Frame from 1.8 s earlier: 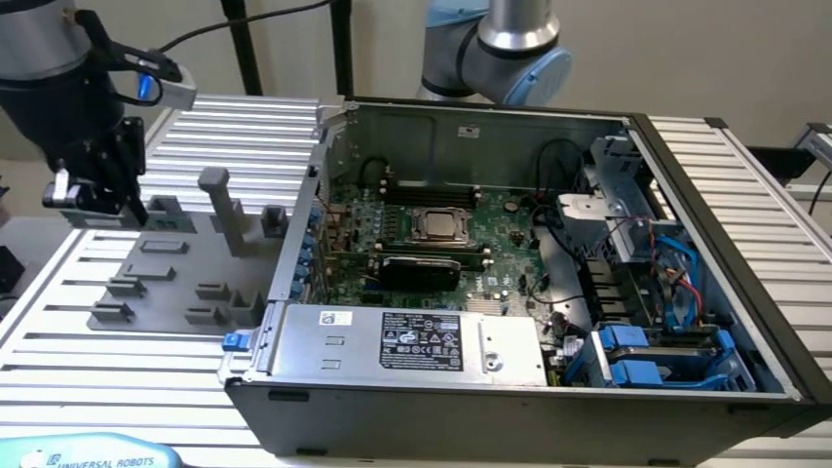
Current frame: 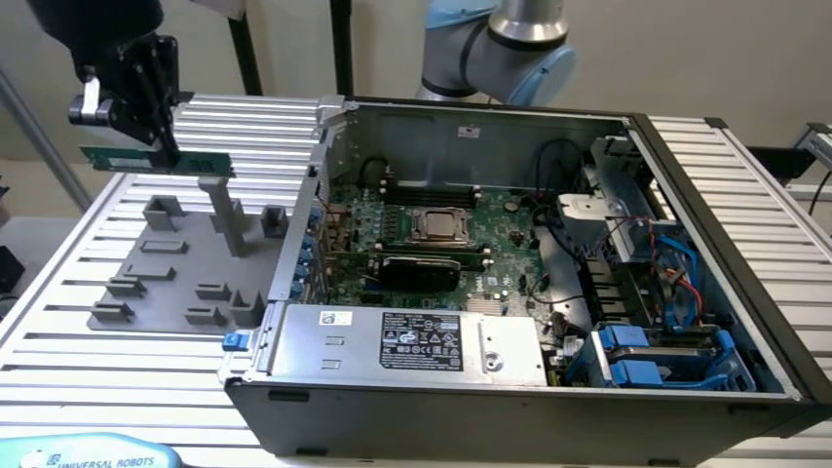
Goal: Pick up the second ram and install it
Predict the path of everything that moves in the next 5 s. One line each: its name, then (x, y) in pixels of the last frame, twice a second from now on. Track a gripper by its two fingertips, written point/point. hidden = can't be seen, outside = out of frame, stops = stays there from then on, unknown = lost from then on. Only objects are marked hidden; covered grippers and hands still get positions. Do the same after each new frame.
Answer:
green RAM stick: (157, 161) (176, 148) (199, 143) (223, 140) (248, 140) (275, 141) (302, 142) (328, 143) (354, 143) (376, 141) (395, 140)
gripper: (169, 161)/(168, 164) (187, 147)/(186, 149) (210, 141)/(209, 143) (235, 140)/(234, 143) (261, 141)/(260, 144) (287, 142)/(286, 145) (313, 143)/(312, 145) (338, 143)/(338, 146) (363, 143)/(363, 145) (386, 141)/(386, 144) (404, 139)/(404, 142)

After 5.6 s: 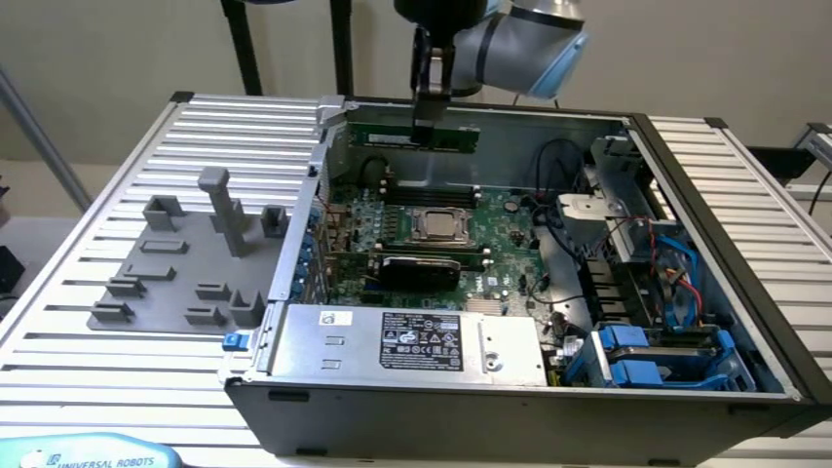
green RAM stick: (413, 138) (424, 139) (431, 143) (436, 150) (439, 156) (442, 159) (443, 162) (443, 162) (443, 164) (443, 168) (442, 174)
gripper: (421, 138)/(421, 140) (433, 138)/(434, 140) (438, 143)/(438, 145) (443, 150)/(443, 152) (450, 156)/(450, 158) (451, 162)/(452, 164) (451, 162)/(452, 164) (451, 162)/(452, 164) (451, 162)/(451, 164) (450, 168)/(450, 170) (449, 174)/(450, 176)

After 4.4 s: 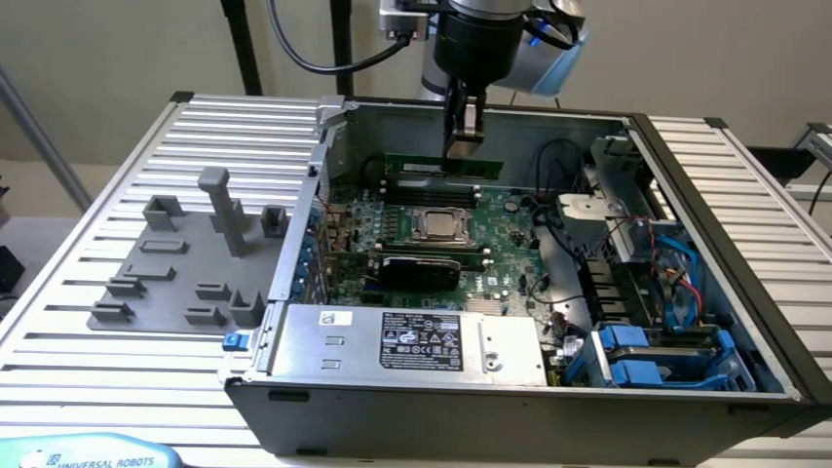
green RAM stick: (443, 166) (442, 173) (441, 179) (440, 186) (439, 191) (438, 197) (437, 203) (437, 208) (436, 214) (435, 220) (435, 224)
gripper: (451, 167)/(451, 169) (450, 173)/(450, 175) (449, 179)/(449, 181) (448, 185)/(448, 187) (447, 190)/(447, 192) (447, 196)/(447, 198) (446, 201)/(446, 204) (445, 209)/(445, 211) (445, 215)/(445, 217) (444, 220)/(444, 222) (443, 224)/(443, 226)

